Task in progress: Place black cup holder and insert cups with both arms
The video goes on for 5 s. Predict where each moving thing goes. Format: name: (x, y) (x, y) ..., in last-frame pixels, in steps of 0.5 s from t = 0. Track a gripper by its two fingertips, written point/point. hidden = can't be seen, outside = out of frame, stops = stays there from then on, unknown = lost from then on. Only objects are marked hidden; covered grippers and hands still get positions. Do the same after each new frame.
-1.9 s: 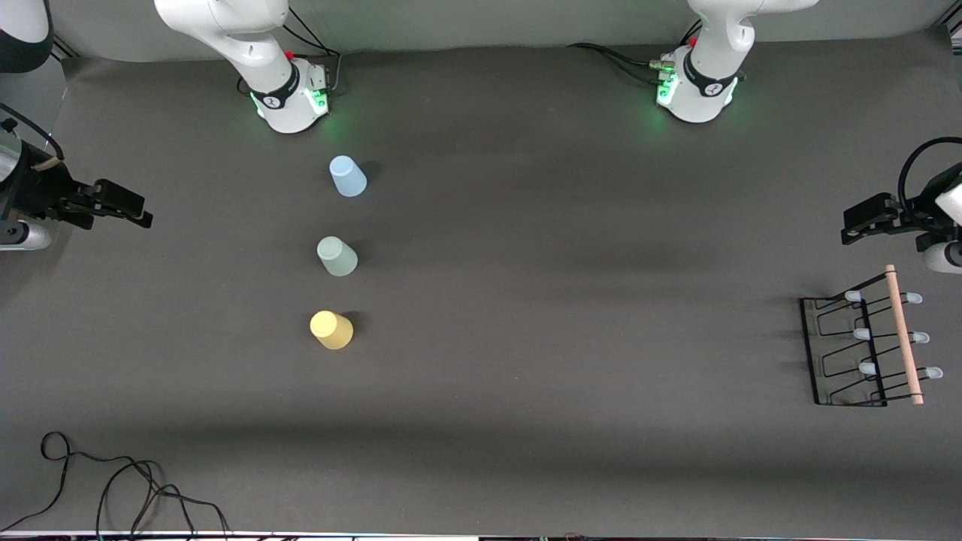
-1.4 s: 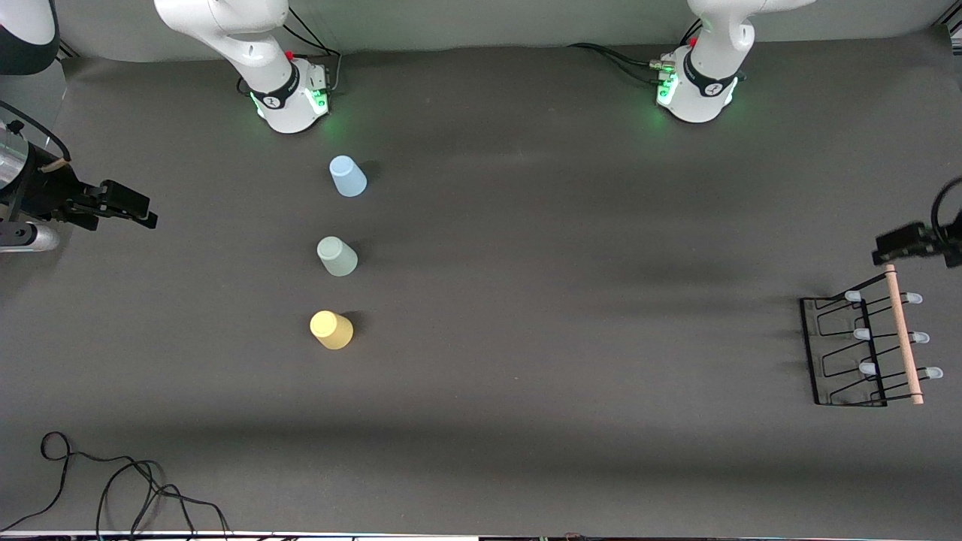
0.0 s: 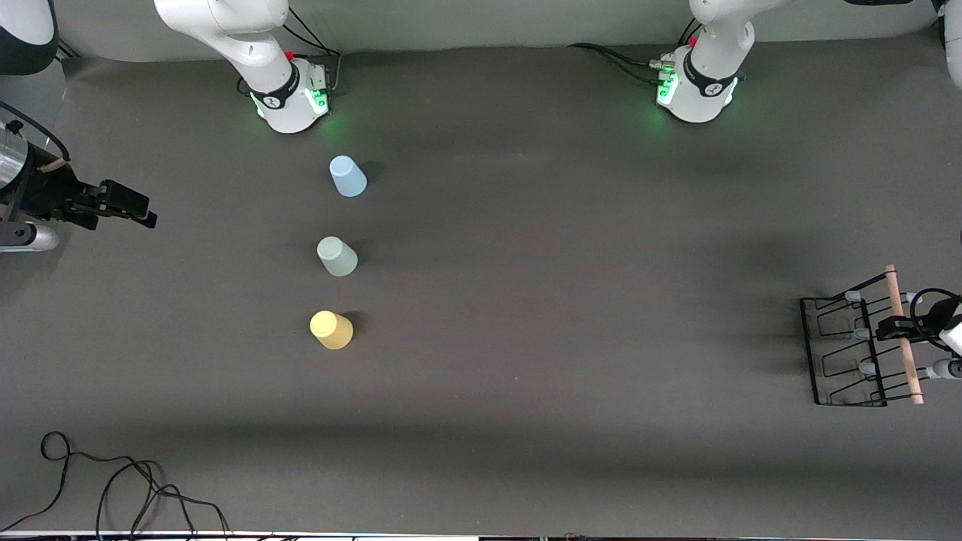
black wire cup holder with wooden handle: (867, 340) (862, 336) (817, 323) (738, 302) (628, 262) (548, 245) (528, 255) stops
robot's left gripper: (880, 333)/(910, 335) (889, 332)/(897, 332) (860, 317)/(869, 318) (756, 290)/(765, 291) (636, 248)/(645, 248) (545, 232)/(553, 232) (524, 243)/(531, 243) (509, 246)/(543, 246) (574, 262)/(625, 255) (688, 270)/(743, 269) (782, 233)/(841, 242)
robot's right gripper: (99, 224)/(153, 223) (99, 224)/(153, 223) (99, 224)/(153, 223) (98, 224)/(153, 223) (98, 224)/(152, 223) (98, 224)/(152, 223) (98, 224)/(152, 223) (98, 224)/(152, 223) (114, 230)/(166, 228) (224, 258)/(269, 260) (267, 245)/(307, 249)

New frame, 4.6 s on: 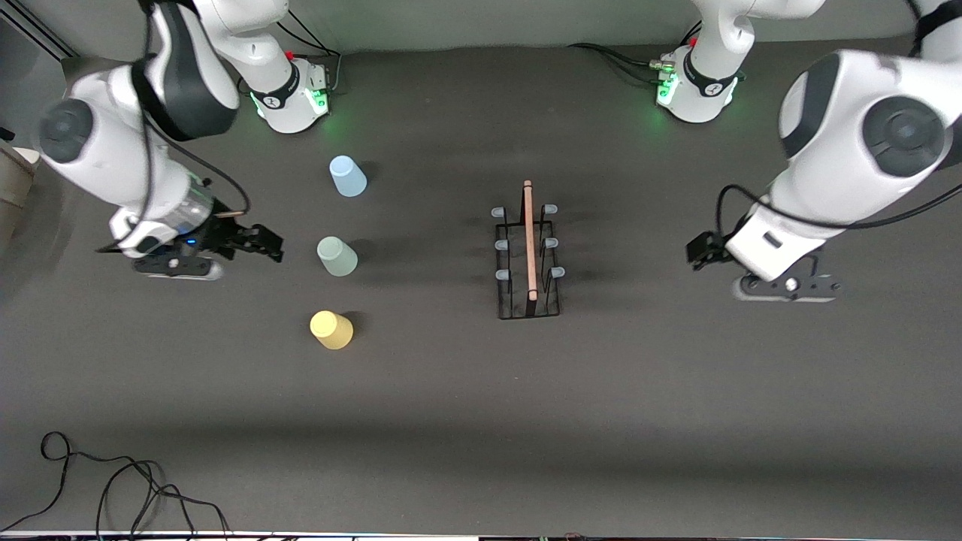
pale green cup: (337, 255) (337, 255) (337, 255) (337, 255) (336, 257) (336, 252) (366, 236) (430, 222) (482, 212) (496, 213) (499, 218)
robot's left gripper: (696, 264)/(752, 265) (800, 232)/(860, 242) (878, 213)/(943, 222) (849, 202)/(914, 216) (828, 197)/(893, 212) (822, 186)/(886, 201) (819, 193)/(885, 207) (817, 203)/(882, 213) stops
robot's right gripper: (232, 256)/(277, 258) (271, 246)/(310, 250) (300, 255)/(337, 260) (310, 252)/(346, 256) (316, 251)/(348, 254) (316, 247)/(342, 249) (360, 220)/(390, 228) (453, 206)/(480, 219) (470, 195)/(497, 208) (487, 197)/(513, 209) (485, 203)/(518, 219)

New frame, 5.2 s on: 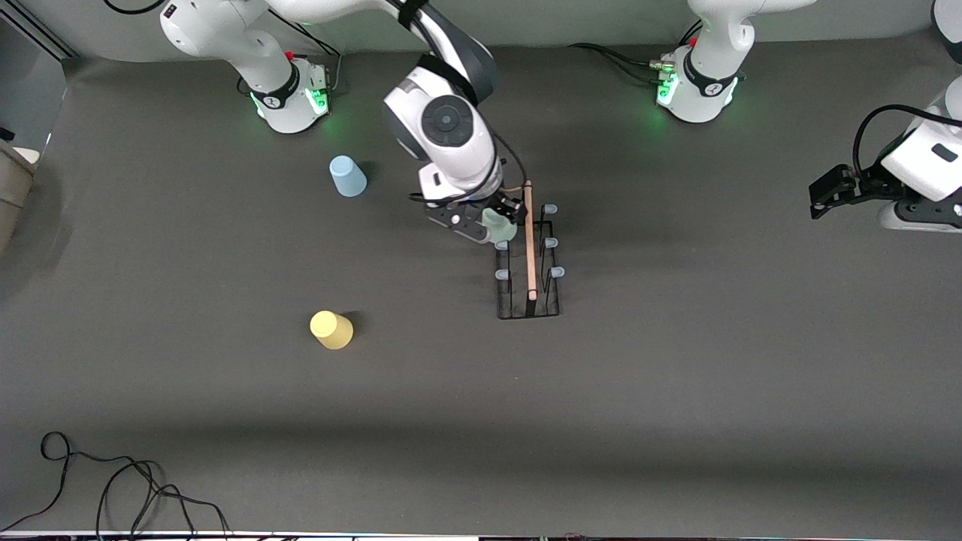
yellow cup: (332, 329) (332, 329) (332, 329) (332, 329) (332, 329) (333, 328) (336, 321) (358, 297) (439, 271) (468, 275) (497, 279)
robot's left gripper: (815, 212)/(879, 215) (819, 214)/(883, 213) (820, 220)/(884, 219) (820, 229)/(883, 227) (819, 230)/(882, 228) (815, 236)/(877, 234) (828, 236)/(893, 235) (846, 230)/(914, 228) (839, 234)/(906, 233) (840, 239)/(907, 237) (843, 240)/(910, 239)
robot's right gripper: (476, 204)/(511, 220) (385, 248)/(425, 262) (325, 316)/(364, 327) (306, 337)/(346, 343) (294, 336)/(333, 340) (305, 330)/(343, 334) (315, 320)/(342, 322) (337, 295)/(365, 301) (429, 263)/(459, 274) (481, 265)/(509, 276) (483, 272)/(510, 283)

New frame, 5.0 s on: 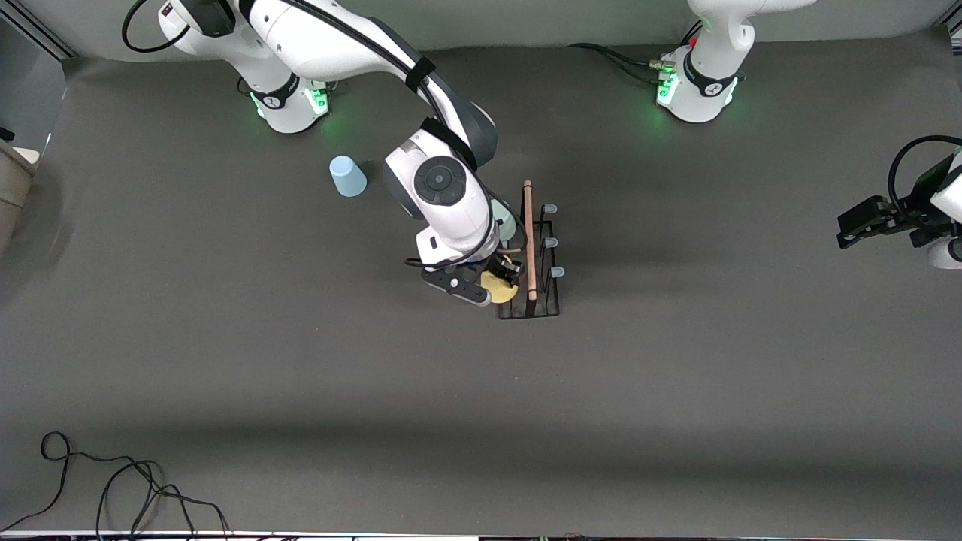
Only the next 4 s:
robot's right gripper: (482, 272)/(510, 283) (462, 268)/(503, 284) (324, 238)/(377, 246) (128, 217)/(187, 215) (114, 250)/(174, 249) (121, 244)/(179, 242) (124, 244)/(182, 242) (108, 243)/(166, 242) (97, 240)/(154, 240)

